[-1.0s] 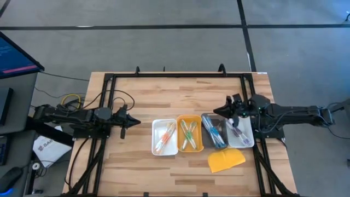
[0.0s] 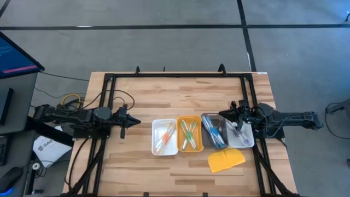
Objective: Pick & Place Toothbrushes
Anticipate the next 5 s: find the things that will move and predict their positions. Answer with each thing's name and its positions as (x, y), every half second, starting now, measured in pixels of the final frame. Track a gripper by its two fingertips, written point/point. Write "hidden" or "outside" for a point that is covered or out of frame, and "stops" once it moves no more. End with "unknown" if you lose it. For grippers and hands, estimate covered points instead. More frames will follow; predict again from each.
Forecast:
robot's left gripper: (141, 122)/(141, 122) (141, 122)/(141, 122) (141, 122)/(141, 122) (140, 120)/(140, 120) (137, 118)/(137, 118) (137, 118)/(137, 118) (137, 118)/(137, 118) (137, 118)/(137, 118) (137, 118)/(137, 118) (137, 118)/(137, 118) (126, 142)/(126, 142)

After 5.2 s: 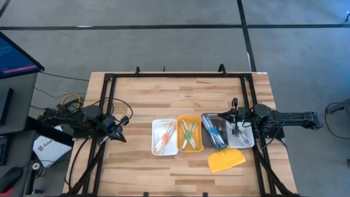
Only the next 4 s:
robot's left gripper: (126, 142)/(126, 142) (130, 136)/(130, 136) (135, 127)/(135, 127) stops

